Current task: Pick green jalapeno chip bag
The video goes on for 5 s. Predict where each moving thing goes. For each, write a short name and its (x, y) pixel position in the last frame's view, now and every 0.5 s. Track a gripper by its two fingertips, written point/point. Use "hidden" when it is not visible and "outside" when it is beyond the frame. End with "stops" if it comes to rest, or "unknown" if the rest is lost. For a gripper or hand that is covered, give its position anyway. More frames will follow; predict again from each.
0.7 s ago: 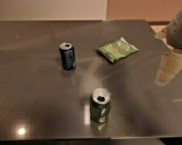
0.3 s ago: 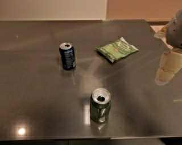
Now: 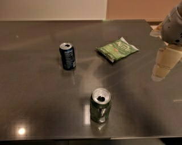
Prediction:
robot gripper: (156, 79)/(152, 34) (148, 73)/(144, 33) (143, 68)/(138, 33) (138, 65)/(134, 34) (134, 61)/(131, 34) (128, 61)/(126, 36) (124, 61)/(124, 38) (120, 61)/(121, 40) (117, 61)/(120, 41) (114, 62)/(118, 42) (113, 61)/(117, 45)

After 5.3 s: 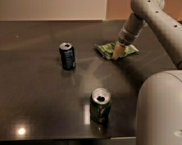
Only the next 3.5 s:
green jalapeno chip bag: (117, 50) (117, 51) (117, 51) (117, 51) (117, 51) (117, 51) (118, 43) (119, 34)
robot gripper: (113, 59)/(117, 47) (114, 57)/(117, 49) (115, 55)/(117, 52) (115, 55)/(117, 52) (115, 55)/(117, 52) (115, 55)/(117, 52) (117, 46)/(118, 42) (119, 37)/(119, 33)

